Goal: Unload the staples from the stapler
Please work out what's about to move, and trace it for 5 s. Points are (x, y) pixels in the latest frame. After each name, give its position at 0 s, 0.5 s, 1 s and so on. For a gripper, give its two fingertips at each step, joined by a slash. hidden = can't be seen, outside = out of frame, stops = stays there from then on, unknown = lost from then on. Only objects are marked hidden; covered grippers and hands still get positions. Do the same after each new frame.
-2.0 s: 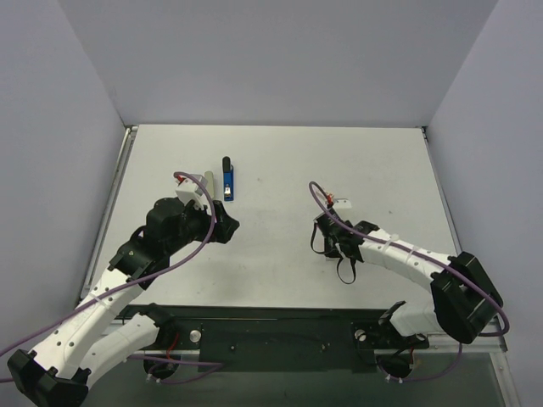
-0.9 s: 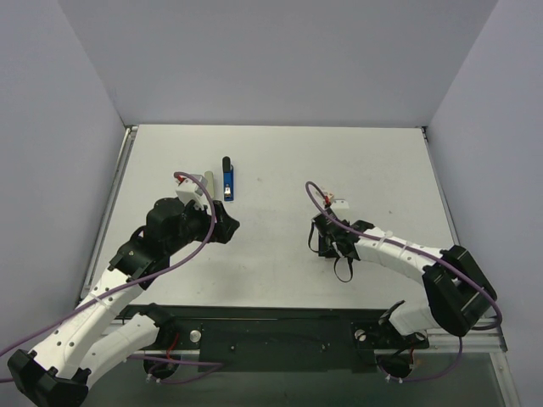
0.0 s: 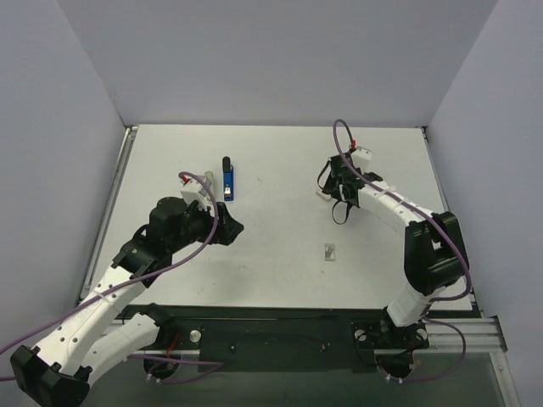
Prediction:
white staple box sleeve: (324, 195) (324, 195) (324, 195) (323, 197) (317, 204) (293, 218) hidden hidden (277, 228) (274, 229) (265, 231)
robot's right gripper: (332, 190)/(346, 196) (337, 177)/(350, 183) (321, 186)/(335, 192) (320, 192)/(333, 197) (308, 201)/(321, 205) (282, 218)/(294, 217) (272, 236)/(283, 231) (284, 234)/(297, 230) (297, 228)/(299, 228) (280, 225)/(282, 225) (269, 227)/(271, 227)

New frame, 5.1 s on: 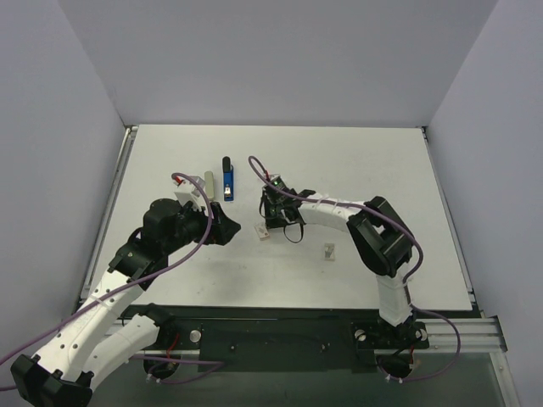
robot's left gripper: (217, 221)/(239, 225) (217, 221)/(239, 225) (217, 222)/(240, 225) (221, 227)/(244, 229) (229, 227)/(251, 228) stops
robot's right gripper: (267, 226)/(268, 226) (256, 227)/(258, 227) (259, 215)/(266, 214) (301, 220)/(318, 220) (340, 242)/(358, 247) (345, 247)/(351, 249) (337, 245)/(339, 246) (323, 242)/(325, 243) (327, 234)/(329, 234) (334, 233)/(341, 234) (335, 240)/(343, 241)

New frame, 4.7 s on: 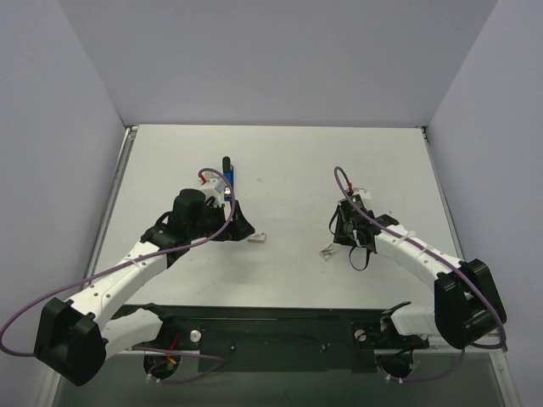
small tray of staples: (327, 252) (327, 252) (327, 252) (327, 251) (326, 249) (323, 248) (312, 241) (299, 240) (290, 239) (279, 238) (275, 238)
robot's left gripper: (232, 228)/(254, 229) (233, 228)/(254, 229) (233, 228)/(254, 229) (233, 229)/(254, 230) (233, 229)/(254, 230) (233, 229)/(254, 230) (230, 236)/(251, 234) (237, 237)/(241, 237) (241, 236)/(241, 236) (247, 232)/(247, 232) (249, 233)/(249, 233)
robot's right gripper: (337, 239)/(344, 239) (335, 242)/(342, 243) (334, 245)/(340, 246) (335, 245)/(338, 245) (332, 247)/(335, 247) (332, 249)/(334, 249) (320, 240)/(322, 240) (307, 238)/(309, 238) (297, 237)/(299, 237) (284, 235)/(286, 235) (286, 235)/(288, 235)

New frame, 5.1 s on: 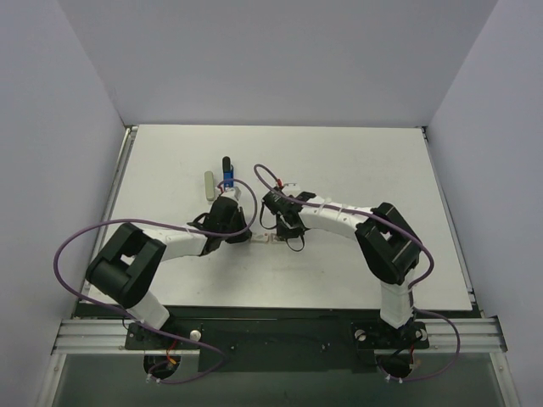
white staple box sleeve: (260, 238) (262, 239) (264, 239) (265, 238) (265, 238) (266, 239) (268, 240) (273, 245) (277, 251) stops
small tray of staples: (275, 238) (274, 238) (274, 238) (273, 238) (273, 237) (274, 238) (276, 239) (281, 244) (284, 250) stops
robot's left gripper: (251, 234)/(251, 234) (254, 235)/(254, 235) (255, 236)/(255, 236) (256, 237)/(256, 237) (257, 237)/(257, 237) (258, 238)/(258, 238) (260, 239)/(260, 239) (266, 244)/(266, 244) (269, 249)/(269, 249) stops
robot's right gripper: (286, 237)/(288, 237) (286, 239)/(288, 239) (287, 236)/(289, 236) (288, 237)/(290, 237) (287, 236)/(289, 236) (287, 236)/(288, 236) (288, 236)/(290, 236) (294, 243)/(296, 243) (295, 248)/(301, 248) (300, 246)/(307, 246) (317, 251)/(319, 252)

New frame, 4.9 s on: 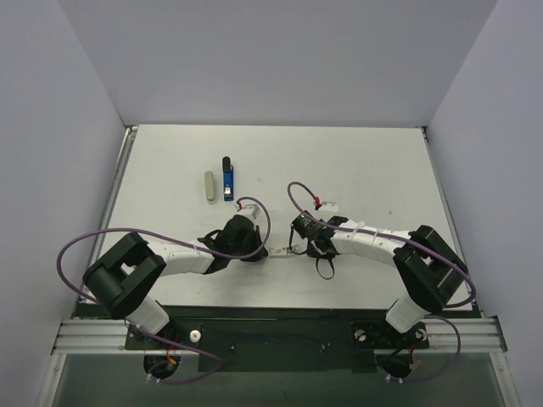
robot's right gripper: (318, 253)/(320, 253) (304, 249)/(306, 249) (298, 250)/(300, 250) (299, 251)/(301, 252) (299, 252)/(301, 252) (296, 253)/(298, 254) (301, 255)/(303, 255) (307, 258)/(315, 258) (296, 247)/(304, 246) (292, 247)/(299, 246) (294, 251)/(298, 250)

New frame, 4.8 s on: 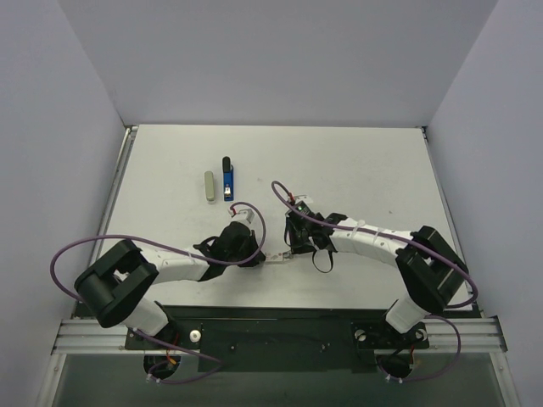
robot's right gripper: (293, 249)/(298, 248) (294, 252)/(298, 252) (294, 254)/(296, 254) (294, 255)/(296, 255) (293, 254)/(295, 255) (289, 254)/(291, 254) (288, 254)/(291, 253) (289, 246)/(297, 246) (306, 250)/(308, 250) (297, 255)/(299, 255) (289, 252)/(291, 252)

